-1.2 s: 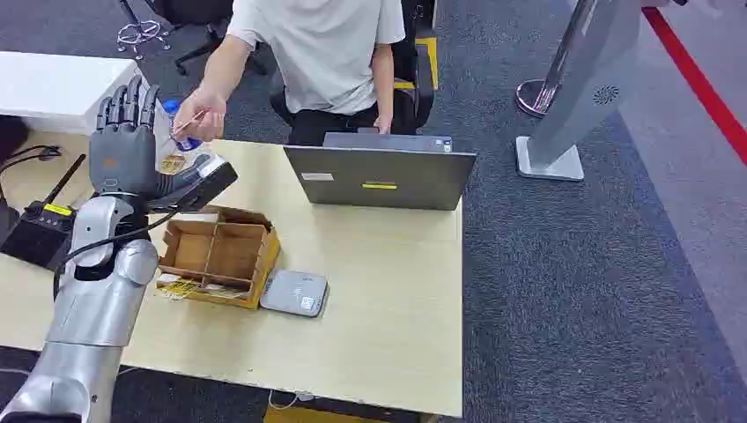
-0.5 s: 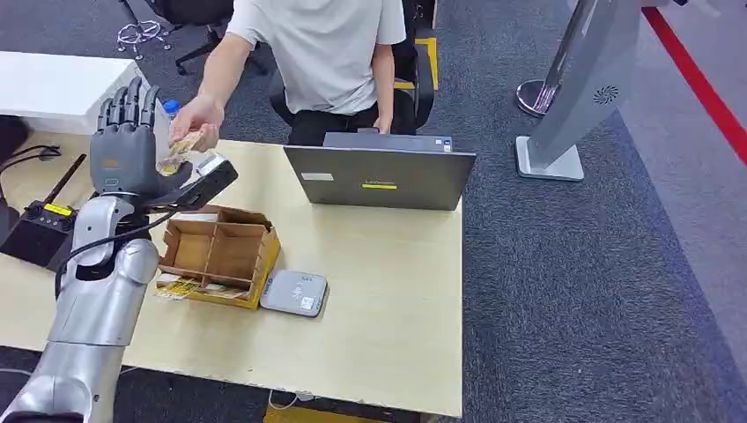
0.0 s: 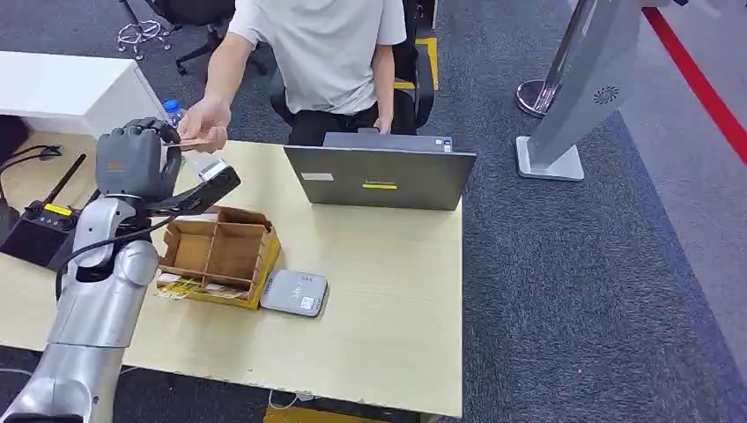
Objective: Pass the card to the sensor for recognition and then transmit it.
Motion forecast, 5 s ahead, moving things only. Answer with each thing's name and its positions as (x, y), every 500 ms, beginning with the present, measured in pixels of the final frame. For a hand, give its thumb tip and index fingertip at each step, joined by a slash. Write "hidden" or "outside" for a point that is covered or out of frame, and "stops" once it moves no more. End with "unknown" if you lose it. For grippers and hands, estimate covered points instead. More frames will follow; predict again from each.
yellow printed card: (188, 144) (202, 151) (261, 212) (282, 288) (277, 282) (242, 214) (207, 147) (232, 148) (272, 167) (281, 171) (281, 171)
robot hand: (176, 148)/(175, 138) (190, 158)/(189, 147) (248, 220)/(252, 208) (274, 291)/(280, 279) (264, 285)/(270, 273) (231, 220)/(233, 209) (197, 156)/(195, 144) (215, 169)/(204, 127) (246, 201)/(224, 122) (200, 344)/(225, 283) (195, 311)/(210, 248)
human hand on the left: (187, 134)/(181, 140) (269, 110)/(258, 116) (315, 115)/(311, 122) (302, 106)/(299, 114) (297, 108)/(292, 118) (295, 109)/(290, 119) (292, 110)/(288, 120) (289, 110)/(285, 119) (285, 110)/(281, 118) (291, 112)/(287, 124) (298, 117)/(295, 128)
human hand on the right: (376, 125)/(382, 136) (368, 122)/(374, 132) (339, 113)/(341, 122) (322, 83)/(312, 99) (298, 20)/(292, 21) (271, 56)/(264, 74) (244, 92)/(236, 126) (254, 121)/(245, 139) (274, 147)/(265, 143) (323, 116)/(315, 126) (417, 141)/(442, 150)

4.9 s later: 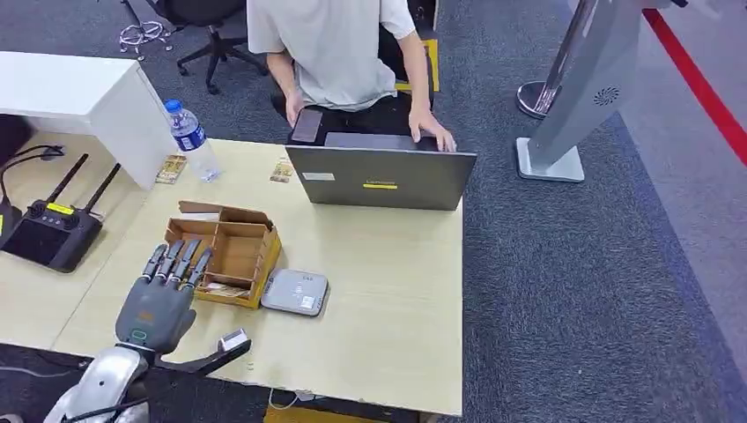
yellow printed card: (224, 290) (224, 290) (224, 290) (224, 290) (224, 290) (226, 288) (230, 271) (228, 214) (207, 105) (210, 124) (200, 202)
robot hand: (193, 313)/(209, 250) (203, 301)/(215, 240) (212, 304)/(225, 242) (222, 304)/(236, 242) (224, 303)/(237, 249) (225, 294)/(230, 274) (221, 278)/(225, 265) (212, 223)/(215, 210) (202, 118)/(190, 87) (228, 145)/(191, 58) outside
human hand on the left: (295, 115)/(292, 126) (307, 125)/(306, 136) (302, 125)/(301, 137) (302, 125)/(301, 137) (302, 125)/(301, 137) (303, 125)/(302, 136) (302, 124)/(300, 136) (297, 125)/(295, 136) (290, 124)/(287, 136) (288, 124)/(285, 136) (284, 126)/(282, 137)
human hand on the right: (417, 140)/(441, 150) (417, 143)/(444, 151) (418, 143)/(445, 151) (418, 143)/(445, 151) (418, 143)/(445, 151) (407, 129)/(431, 140) (342, 118)/(352, 140) (240, 129)/(227, 163) (220, 91)/(201, 120) (211, 113)/(204, 131) (193, 188)/(191, 202)

